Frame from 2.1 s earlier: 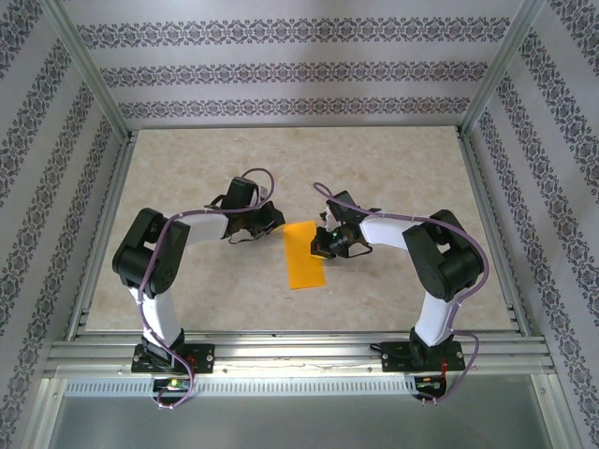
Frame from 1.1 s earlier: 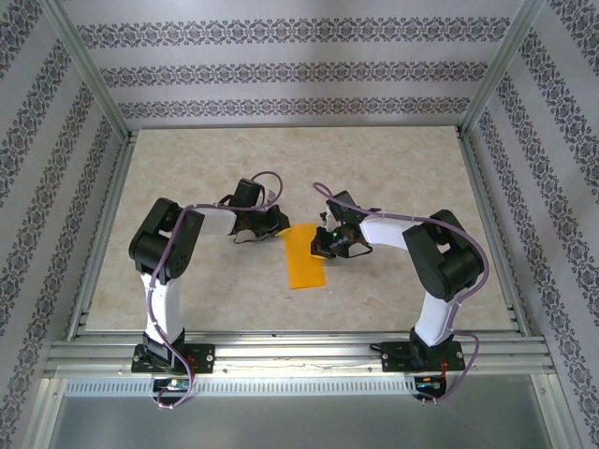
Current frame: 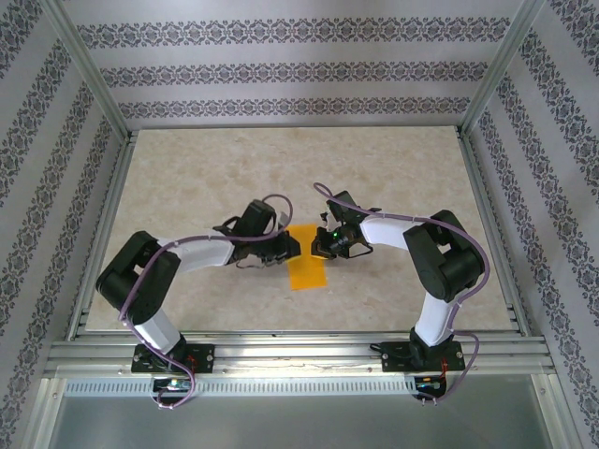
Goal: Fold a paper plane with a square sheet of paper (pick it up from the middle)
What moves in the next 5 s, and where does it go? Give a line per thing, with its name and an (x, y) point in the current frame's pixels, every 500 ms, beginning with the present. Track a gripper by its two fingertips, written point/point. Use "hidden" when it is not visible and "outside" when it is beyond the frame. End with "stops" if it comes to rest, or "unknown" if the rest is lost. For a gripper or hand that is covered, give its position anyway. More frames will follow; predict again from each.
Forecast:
robot's left gripper: (298, 254)/(301, 253) (296, 280)/(298, 279) (293, 294)/(296, 293) (285, 249)/(289, 247) (301, 230)/(304, 228) (291, 233)/(295, 231) (290, 236)/(293, 234) (291, 236)/(294, 233) (297, 228)/(300, 226) (293, 223)/(304, 224) (314, 278)/(324, 293)
robot's right gripper: (314, 255)/(314, 255) (314, 255)/(314, 255) (314, 255)/(314, 255) (311, 253)/(313, 253) (336, 263)/(340, 265) (332, 274)/(338, 277) (323, 277)/(332, 283) (311, 262)/(318, 269) (312, 253)/(315, 257) stops

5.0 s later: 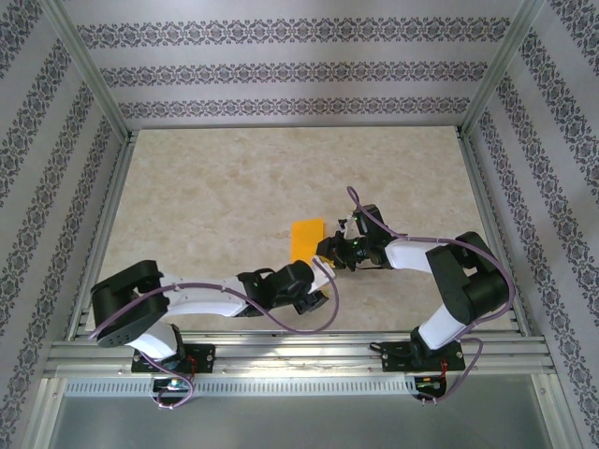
robot's left gripper: (315, 278)/(324, 293) (318, 271)/(326, 287) (318, 274)/(321, 280) (321, 274)/(321, 275) (310, 263)/(311, 263) (313, 258)/(313, 259) (312, 259)/(312, 259) (309, 260)/(310, 260) (299, 257)/(299, 257) (298, 258)/(298, 258) (295, 254)/(295, 254)
robot's right gripper: (314, 255)/(317, 258) (314, 254)/(317, 258) (314, 254)/(317, 258) (316, 253)/(320, 257) (331, 251)/(337, 256) (326, 272)/(326, 272) (320, 270)/(321, 270) (324, 272)/(325, 272) (326, 273)/(326, 273) (317, 270)/(317, 270) (317, 272)/(318, 272)

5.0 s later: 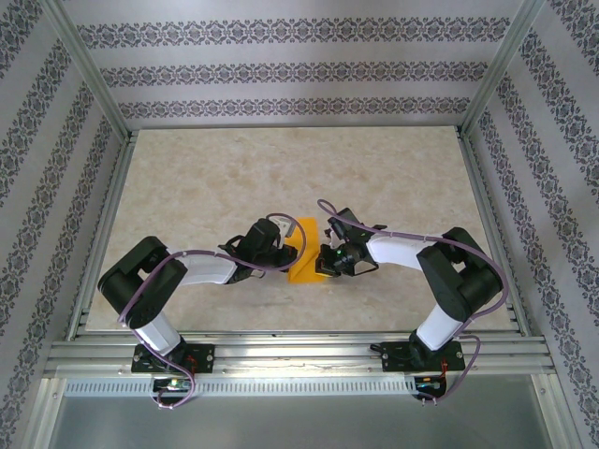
robot's right gripper: (317, 272)/(318, 272) (317, 272)/(318, 272) (318, 272)/(318, 272) (318, 272)/(318, 272) (318, 272)/(318, 272) (318, 272)/(318, 272) (318, 272)/(318, 272) (318, 272)/(318, 272) (318, 272)/(318, 272) (311, 252)/(311, 252) (302, 254)/(302, 254)

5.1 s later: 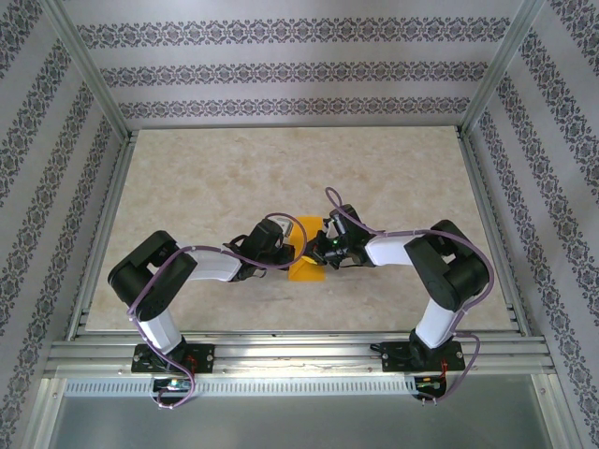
robot's left gripper: (291, 253)/(292, 253) (291, 253)/(292, 253) (291, 253)/(292, 253) (291, 253)/(292, 253) (291, 253)/(292, 253) (292, 254)/(293, 254) (292, 254)/(292, 254) (292, 254)/(292, 254) (290, 245)/(299, 247) (312, 250)/(312, 250) (311, 264)/(311, 264)
robot's right gripper: (302, 255)/(302, 255) (305, 259)/(305, 259) (308, 245)/(308, 246) (312, 252)/(312, 252) (314, 251)/(314, 251) (322, 248)/(322, 248) (327, 241)/(327, 241) (312, 252)/(312, 253) stops

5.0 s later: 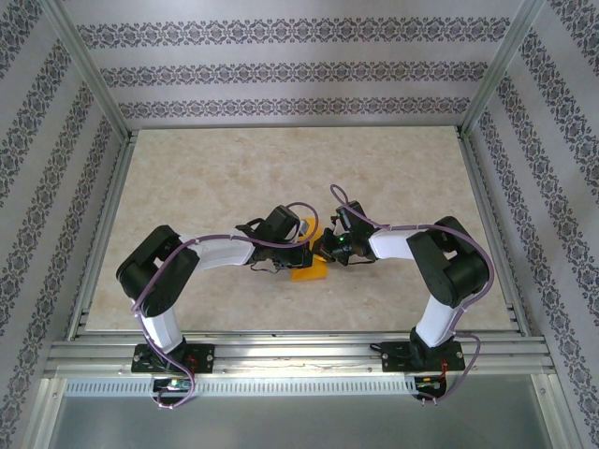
robot's left gripper: (311, 264)/(311, 264) (311, 265)/(311, 265) (306, 270)/(307, 270) (302, 274)/(303, 274) (298, 278)/(299, 278) (290, 284)/(292, 283) (295, 262)/(296, 262) (297, 272)/(297, 272) stops
robot's right gripper: (312, 254)/(312, 254) (312, 254)/(312, 254) (312, 254)/(312, 254) (313, 255)/(313, 255) (313, 256)/(313, 256) (314, 256)/(314, 256) (314, 256)/(314, 256) (314, 256)/(314, 256) (305, 256)/(305, 256) (310, 258)/(310, 258) (328, 243)/(328, 243)

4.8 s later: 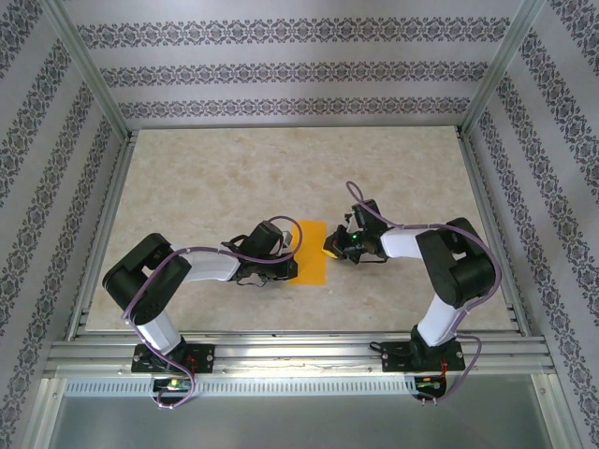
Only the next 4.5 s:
robot's left gripper: (296, 274)/(296, 274) (296, 274)/(296, 274) (296, 273)/(296, 273) (312, 264)/(312, 264) (305, 270)/(305, 270) (294, 279)/(294, 279) (280, 289)/(280, 288) (297, 269)/(298, 269) stops
robot's right gripper: (323, 249)/(324, 249) (313, 248)/(314, 248) (317, 255)/(317, 255) (317, 255)/(317, 255) (316, 257)/(317, 257) (317, 257)/(317, 257) (317, 257)/(317, 257) (317, 257)/(317, 257) (309, 255)/(309, 255) (321, 257)/(321, 257)

